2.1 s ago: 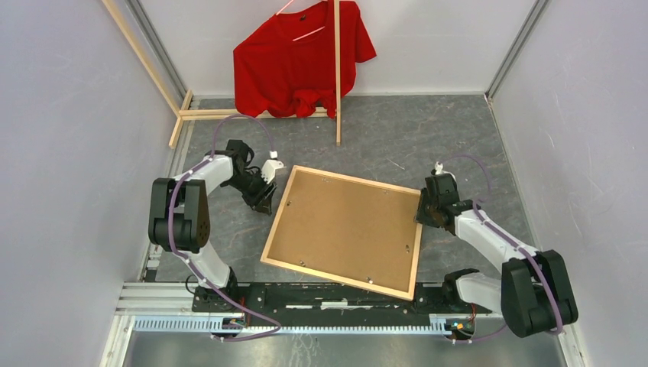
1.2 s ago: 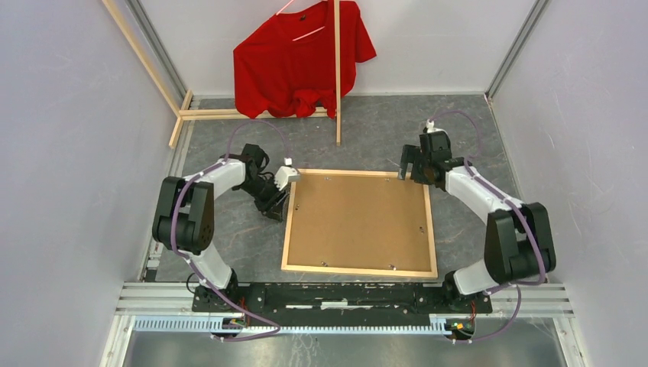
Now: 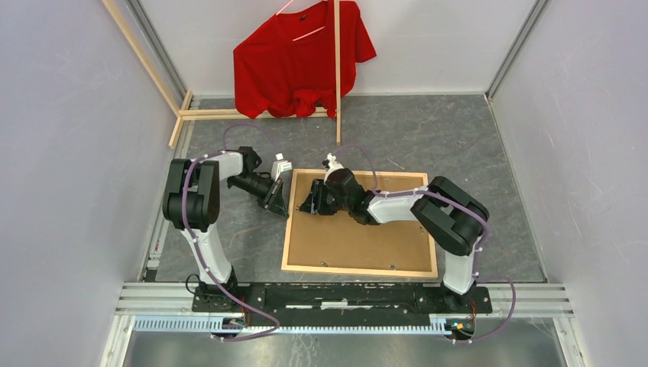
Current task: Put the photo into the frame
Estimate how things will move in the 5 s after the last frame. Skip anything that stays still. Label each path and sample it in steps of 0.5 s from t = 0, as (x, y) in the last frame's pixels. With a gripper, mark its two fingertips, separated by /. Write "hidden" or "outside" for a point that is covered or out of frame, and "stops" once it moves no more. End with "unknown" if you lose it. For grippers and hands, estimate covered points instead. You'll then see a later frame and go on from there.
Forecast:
wooden picture frame: (359, 221) (359, 221) (359, 221) (359, 221) (361, 221) (363, 222) (362, 212) (362, 207) (362, 207) (366, 210) (372, 215)
robot's left gripper: (288, 216)/(289, 217) (288, 216)/(288, 217) (288, 216)/(288, 217) (288, 216)/(288, 216) (280, 215)/(282, 216) (288, 225)/(289, 227) (294, 240)/(295, 242) (288, 224)/(291, 235) (280, 166)/(286, 172) (291, 182)/(296, 188) (290, 212)/(294, 219)
robot's right gripper: (301, 207)/(310, 207) (295, 207)/(301, 208) (292, 206)/(297, 207) (292, 205)/(298, 206) (377, 166)/(398, 175) (410, 182)/(431, 194) (389, 153)/(411, 162) (398, 150)/(422, 159) (405, 208)/(430, 217) (400, 232)/(424, 241) (411, 207)/(437, 215)

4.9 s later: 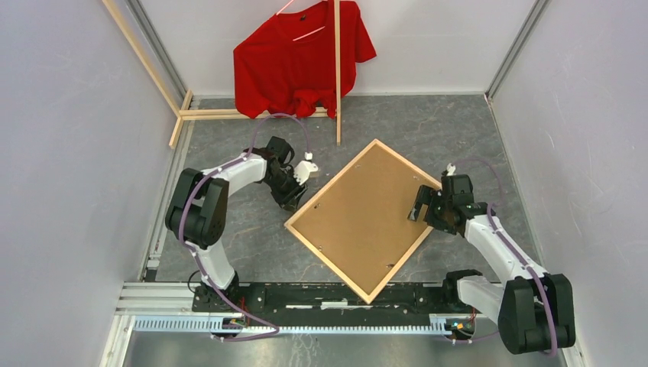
robot's left gripper: (292, 206)/(296, 213) (290, 213)/(294, 219) (299, 216)/(301, 218) (300, 217)/(301, 218) (300, 217)/(301, 218) (300, 217)/(301, 218) (300, 217)/(301, 218) (305, 196)/(308, 199) (316, 194)/(318, 196) stops
robot's right gripper: (409, 216)/(434, 225) (376, 202)/(395, 206) (330, 210)/(345, 211) (314, 209)/(326, 211) (310, 207)/(321, 209) (309, 206)/(319, 207) (308, 205)/(319, 206) (349, 175)/(363, 180) (350, 167)/(364, 172) (349, 162)/(361, 167) (348, 160)/(359, 165)

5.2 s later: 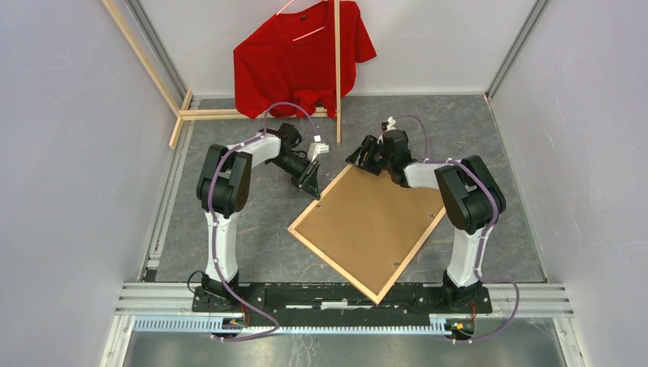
wooden picture frame: (375, 216) (375, 216) (376, 216) (375, 218) (372, 221) (361, 227) (340, 226) (322, 225) stops
robot's left gripper: (318, 197)/(320, 198) (318, 198)/(320, 199) (314, 204)/(315, 205) (309, 216)/(309, 217) (309, 233)/(309, 234) (300, 249)/(300, 249) (308, 253)/(308, 255) (305, 198)/(306, 203) (272, 158)/(276, 161) (272, 163)/(275, 165) (266, 166)/(269, 168)
robot's right gripper: (348, 160)/(359, 165) (347, 159)/(358, 165) (397, 157)/(419, 167) (424, 210)/(447, 221) (425, 210)/(429, 212) (412, 207)/(416, 208) (364, 191)/(372, 192) (365, 188)/(386, 188) (383, 244)/(403, 243) (382, 254)/(396, 252) (385, 242)/(392, 241)

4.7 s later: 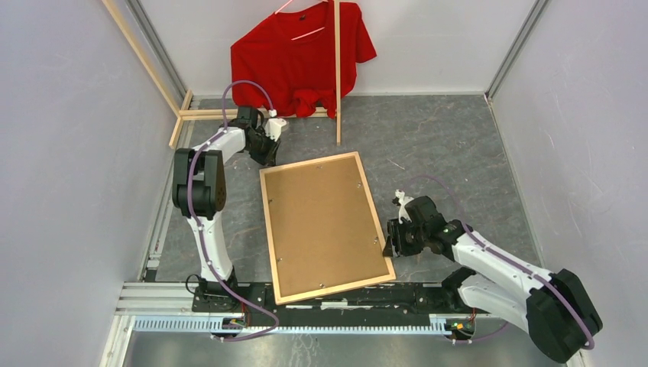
robot's left gripper: (272, 164)/(275, 166) (261, 169)/(263, 171) (255, 173)/(256, 175) (259, 191)/(260, 193) (260, 194)/(261, 196) (259, 170)/(261, 171) (260, 171)/(261, 172) (262, 174)/(262, 174) (260, 169)/(262, 173) (277, 191)/(282, 202) (281, 155)/(287, 170)
robot's right gripper: (384, 253)/(394, 252) (382, 231)/(389, 229) (382, 231)/(388, 229) (378, 220)/(381, 219) (373, 203)/(397, 197) (379, 238)/(404, 239) (362, 268)/(385, 272) (368, 263)/(384, 265) (375, 240)/(384, 241) (384, 242)/(398, 245) (385, 245)/(400, 248)

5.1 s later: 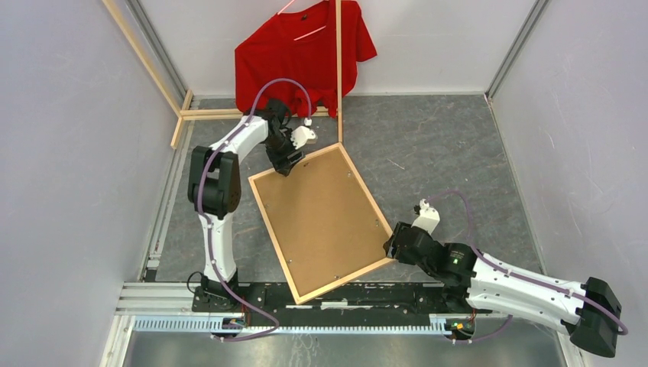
wooden picture frame: (322, 219) (322, 219) (316, 218) (308, 216) (300, 214) (309, 216) (324, 219) (339, 222) (344, 222) stops
robot's left gripper: (280, 160)/(287, 175) (278, 163)/(283, 176) (281, 168)/(282, 170) (292, 157)/(293, 160) (248, 170)/(249, 172) (243, 190)/(245, 192) (252, 202)/(255, 204) (266, 229)/(270, 232) (267, 204)/(270, 206) (273, 209)/(274, 210) (274, 211)/(274, 211)
robot's right gripper: (384, 245)/(399, 248) (384, 244)/(398, 247) (385, 243)/(398, 246) (385, 243)/(398, 246) (384, 244)/(399, 247) (371, 246)/(390, 250) (383, 223)/(396, 227) (401, 204)/(413, 208) (396, 177)/(416, 182) (326, 190)/(334, 188) (291, 202)/(296, 200)

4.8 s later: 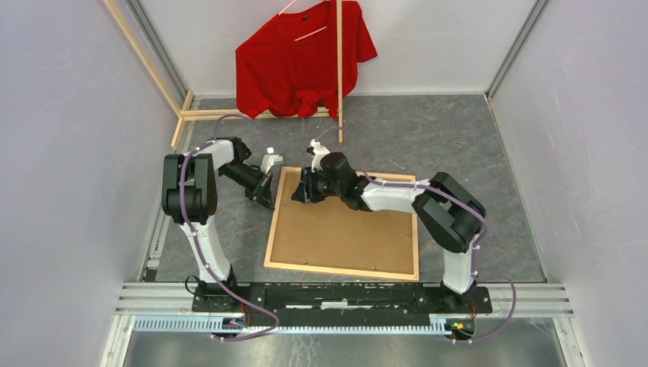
robot's right gripper: (293, 196)/(299, 195) (288, 204)/(294, 202) (283, 208)/(289, 206) (281, 207)/(286, 206) (281, 207)/(285, 206) (280, 205)/(284, 205) (284, 201)/(289, 201) (285, 201)/(290, 201) (279, 207)/(284, 207) (277, 204)/(283, 204) (297, 174)/(305, 174)

